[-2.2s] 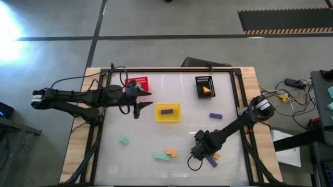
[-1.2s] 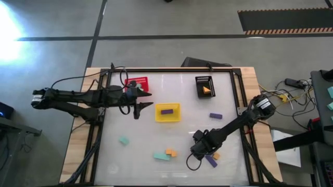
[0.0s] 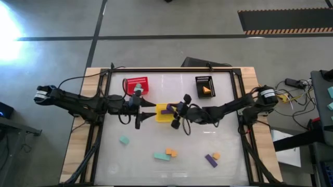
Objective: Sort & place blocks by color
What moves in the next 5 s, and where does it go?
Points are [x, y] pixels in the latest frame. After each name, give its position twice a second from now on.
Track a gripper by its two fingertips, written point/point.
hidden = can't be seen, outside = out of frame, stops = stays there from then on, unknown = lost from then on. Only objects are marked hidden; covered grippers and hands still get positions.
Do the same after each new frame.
purple rectangular block: [171, 108] [171, 111] [170, 115] stops
robot's right gripper: [167, 108]/[169, 105] [169, 108]/[170, 105] [168, 109]/[171, 105] [173, 114]/[175, 109] [180, 138]/[180, 132] [180, 153]/[179, 146] [175, 158]/[175, 149] [174, 155]/[174, 150] [183, 147]/[183, 143] [197, 103]/[199, 99] [202, 86]/[205, 83]

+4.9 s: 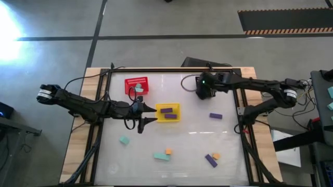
robot's left gripper: [157, 111]/[158, 118] [157, 111]/[158, 118] [157, 111]/[158, 118] [156, 118]/[156, 125] [156, 132]/[157, 138] [126, 143]/[127, 150] [124, 137]/[123, 144] [124, 135]/[122, 143] [125, 136]/[123, 143] [126, 139]/[125, 143] [137, 122]/[137, 126]
robot's right gripper: [204, 85]/[207, 83] [201, 83]/[204, 82] [198, 81]/[202, 79] [194, 86]/[197, 83] [182, 95]/[184, 92] [180, 94]/[181, 91] [180, 94]/[181, 92] [180, 95]/[181, 93] [181, 95]/[182, 93] [181, 96]/[182, 94] [183, 97]/[184, 94]

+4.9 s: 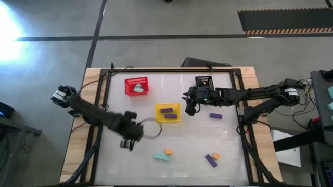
robot's left gripper: [134, 129]/[134, 133] [133, 85]/[134, 89] [131, 80]/[132, 83] [131, 79]/[133, 83] [133, 83]/[136, 88] [147, 95]/[149, 100] [152, 99]/[153, 105] stops
robot's right gripper: [182, 97]/[183, 94] [186, 98]/[187, 96] [187, 99]/[188, 96] [187, 99]/[188, 96] [187, 99]/[188, 97] [187, 100]/[188, 98] [187, 103]/[188, 101] [196, 121]/[197, 120] [216, 118]/[218, 115] [214, 118]/[216, 112] [211, 116]/[213, 110]

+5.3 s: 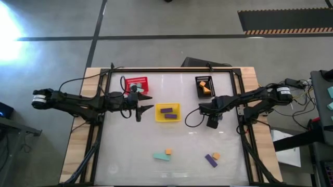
purple rectangular block: hidden hidden hidden [177, 106] [171, 111] [165, 115] stops
robot's left gripper: [152, 98]/[154, 104] [152, 98]/[154, 104] [152, 98]/[154, 104] [152, 98]/[154, 105] [152, 99]/[153, 105] [153, 102]/[154, 109] [155, 123]/[154, 130] [157, 140]/[156, 147] stops
robot's right gripper: [212, 117]/[214, 112] [211, 115]/[212, 113] [193, 111]/[193, 109] [173, 107]/[174, 105] [169, 112]/[170, 107] [172, 117]/[173, 111] [176, 132]/[176, 127] [179, 140]/[178, 135] [171, 153]/[170, 144] [169, 154]/[168, 145] [169, 150]/[169, 147]

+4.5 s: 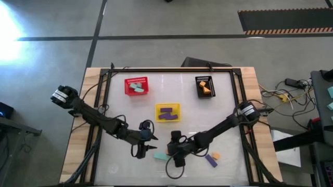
orange cube: [169, 152] [169, 151] hidden hidden hidden hidden hidden hidden [201, 88] stops
robot's left gripper: [158, 141]/[157, 148] [158, 140]/[157, 148] [154, 125]/[153, 133] [151, 121]/[151, 129] [151, 121]/[151, 129] [150, 121]/[150, 129] [151, 123]/[151, 130] [157, 140]/[156, 147] [162, 150]/[160, 157] [163, 152]/[162, 160] [164, 152]/[163, 161]
robot's right gripper: [169, 154]/[168, 145] [169, 150]/[169, 147] [186, 109]/[187, 105] [202, 80]/[204, 78] [202, 79]/[206, 78] [198, 83]/[202, 81] [188, 111]/[190, 107] [183, 118]/[183, 111] stops

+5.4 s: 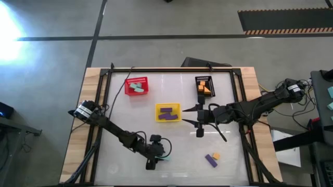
long teal block: [162, 156] [159, 149] [152, 126] [147, 104] [144, 97] [142, 89] [141, 86] stops
robot's left gripper: [165, 154]/[164, 160] [163, 151]/[162, 155] [156, 124]/[155, 128] [145, 94]/[146, 98] [138, 83]/[138, 86] [138, 83]/[139, 87] [139, 80]/[140, 85] [147, 89]/[148, 95] [154, 108]/[155, 114] [161, 116]/[161, 122] [161, 116]/[161, 122]
robot's right gripper: [183, 119]/[183, 112] [183, 119]/[183, 112] [183, 119]/[183, 112] [183, 119]/[183, 112] [183, 119]/[183, 112] [183, 119]/[183, 112] [184, 119]/[184, 112] [184, 120]/[185, 113] [192, 128]/[194, 123] [207, 146]/[209, 142] [222, 148]/[225, 143]

